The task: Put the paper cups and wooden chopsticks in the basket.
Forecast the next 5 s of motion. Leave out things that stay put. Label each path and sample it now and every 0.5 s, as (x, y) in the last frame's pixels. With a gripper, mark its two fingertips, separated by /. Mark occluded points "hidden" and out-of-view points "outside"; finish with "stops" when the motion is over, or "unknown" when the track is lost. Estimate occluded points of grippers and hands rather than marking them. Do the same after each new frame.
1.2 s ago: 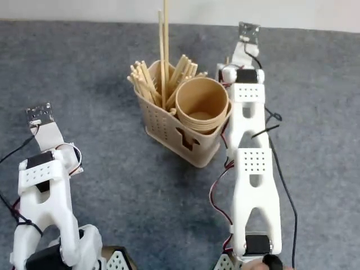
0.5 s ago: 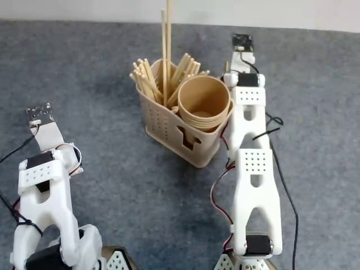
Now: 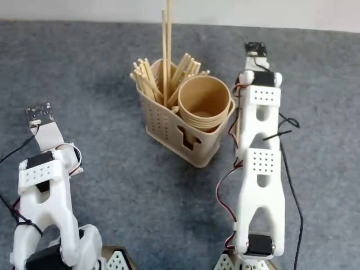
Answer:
wooden chopstick: (240, 102) (262, 87) (271, 61) (238, 55) (205, 39) hidden (163, 49) (166, 54) (174, 59) (175, 64) (174, 64)
right gripper: (238, 100)/(242, 100) (261, 81)/(265, 82) (270, 53)/(274, 53) (234, 31)/(239, 30) (191, 0)/(196, 0) (157, 1)/(161, 1) (154, 9)/(159, 7) (160, 23)/(166, 22) (179, 33)/(183, 32) (185, 80)/(189, 78) (205, 135)/(209, 133)

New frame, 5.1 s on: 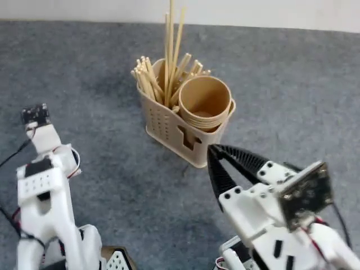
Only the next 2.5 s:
left gripper: (63, 172)/(66, 170) (67, 177)/(71, 176) (94, 188)/(97, 188) (109, 199)/(112, 200) (109, 208)/(112, 208) (109, 208)/(112, 208)
right gripper: (209, 146)/(213, 145) (221, 145)/(224, 144) (221, 164)/(224, 163) (219, 182)/(222, 181) (220, 193)/(223, 192) (220, 193)/(223, 192)

